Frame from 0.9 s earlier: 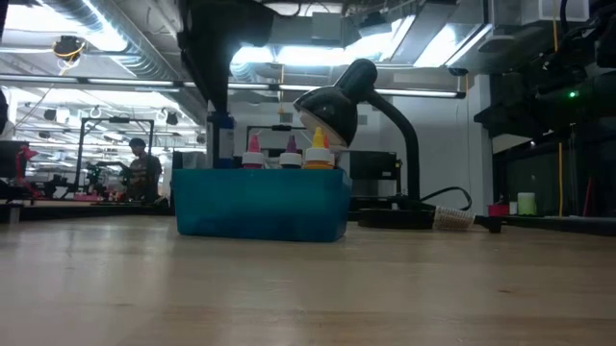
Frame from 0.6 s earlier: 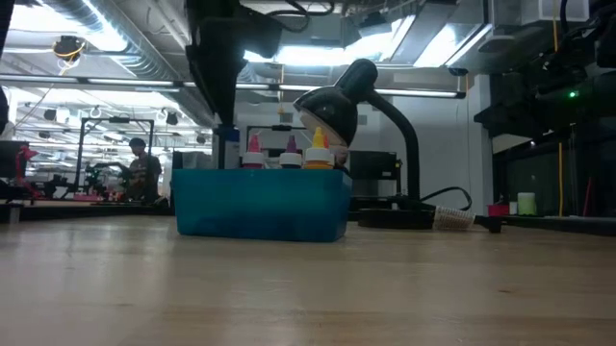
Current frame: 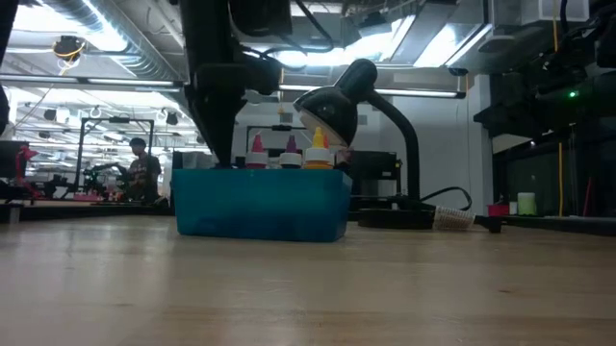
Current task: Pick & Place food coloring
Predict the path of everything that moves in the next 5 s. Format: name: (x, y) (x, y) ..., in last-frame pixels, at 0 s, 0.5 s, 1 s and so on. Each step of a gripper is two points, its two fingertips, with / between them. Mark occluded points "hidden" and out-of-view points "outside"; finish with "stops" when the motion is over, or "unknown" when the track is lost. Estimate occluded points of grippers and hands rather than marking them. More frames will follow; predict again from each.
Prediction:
robot's left gripper: (223, 162)/(226, 162) (220, 165)/(223, 166) (219, 161)/(224, 162) (214, 133)/(218, 125) (210, 67)/(213, 49) (186, 50)/(196, 42) (179, 82)/(190, 75) (178, 99)/(185, 94) (174, 103)/(180, 97) (169, 104)/(175, 99) (175, 102)/(171, 98)

